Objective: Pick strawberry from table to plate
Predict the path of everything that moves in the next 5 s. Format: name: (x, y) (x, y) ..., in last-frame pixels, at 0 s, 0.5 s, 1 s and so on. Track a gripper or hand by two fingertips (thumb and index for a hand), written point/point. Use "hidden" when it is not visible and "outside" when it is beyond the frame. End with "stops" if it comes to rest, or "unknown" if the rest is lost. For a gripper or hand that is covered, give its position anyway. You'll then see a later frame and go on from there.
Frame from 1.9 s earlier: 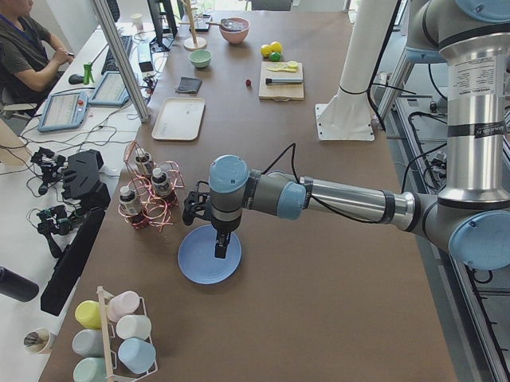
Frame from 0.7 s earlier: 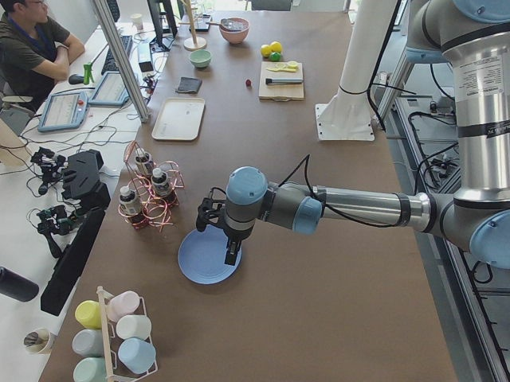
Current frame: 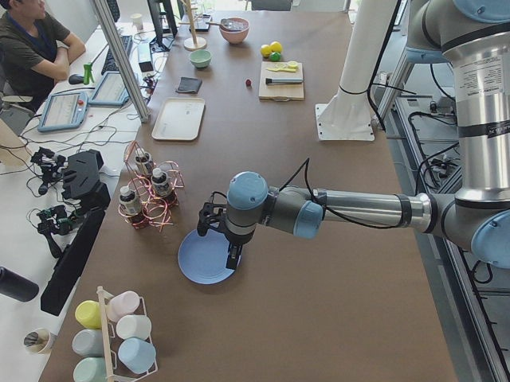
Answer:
blue plate: (210, 254) (210, 254) (210, 254) (210, 254) (210, 254) (210, 254) (210, 254) (210, 254) (209, 230) (208, 202) (215, 169)
robot's left gripper: (231, 264)/(238, 237) (221, 277)/(228, 250) (202, 287)/(212, 262) (199, 287)/(209, 266) (204, 285)/(213, 265) (202, 286)/(211, 266) (204, 289)/(210, 271) (206, 290)/(211, 277) (206, 279)/(207, 277) (201, 240)/(202, 239) (212, 191)/(212, 190)
robot's right gripper: (256, 2)/outside (255, 2)/outside (254, 6)/(254, 0) (252, 9)/(253, 3) (252, 9)/(252, 4) (251, 9)/(252, 4) (250, 10)/(251, 5) (250, 10)/(251, 5) (250, 11)/(250, 5) (243, 17)/(244, 11) (239, 38)/(241, 31)

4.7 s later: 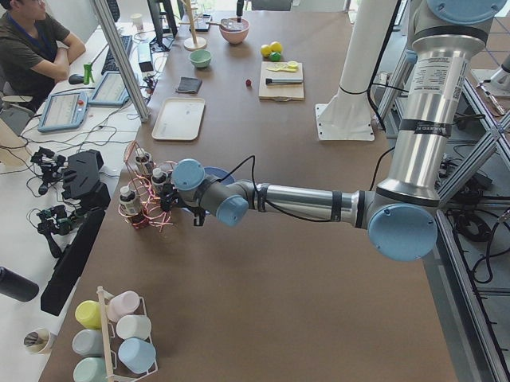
blue plate: (207, 190) (222, 154) (235, 126) (247, 120) (253, 121) stops
small red strawberry: (248, 83) (248, 83) (248, 83) hidden hidden hidden hidden (251, 108) (252, 114) (254, 119) (255, 122)
human hand on the right: (60, 49)/(57, 60) (60, 49)/(57, 60) (60, 49)/(57, 60) (60, 49)/(57, 60) (60, 49)/(57, 60) (61, 51)/(58, 61) (63, 55)/(60, 64) (60, 64)/(56, 72) (58, 65)/(55, 74) stops
robot's left gripper: (203, 218)/(203, 216) (221, 171)/(221, 170) (242, 141)/(242, 141) (253, 133)/(253, 133) (257, 134)/(256, 132) (255, 138)/(253, 122) (236, 165)/(238, 148) (222, 193)/(227, 174) (222, 197)/(227, 178) stops
robot's right gripper: (240, 25)/(241, 18) (241, 49)/(243, 42) (250, 74)/(251, 65) (248, 87)/(249, 78) (248, 89)/(248, 83) (245, 87)/(245, 85) (244, 93)/(245, 90) (251, 114)/(252, 111) (253, 125)/(254, 121) (253, 126)/(255, 122) (244, 113)/(248, 104)

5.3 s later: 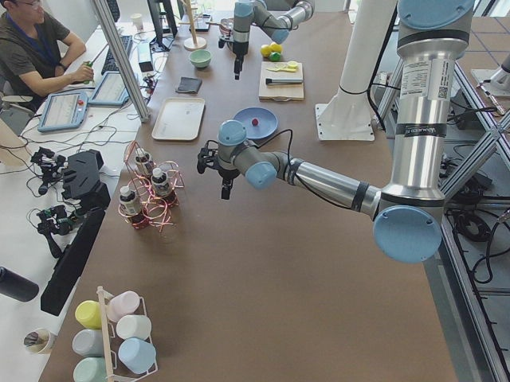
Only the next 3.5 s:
robot's left gripper: (226, 198)/(230, 178) (232, 216)/(237, 194) (233, 242)/(241, 218) (233, 246)/(239, 222) (233, 249)/(239, 224) (233, 252)/(239, 227) stops
robot's right gripper: (237, 81)/(240, 73) (232, 34)/(231, 27) (233, 15)/(231, 8) (238, 14)/(237, 8) (242, 13)/(241, 7) stops

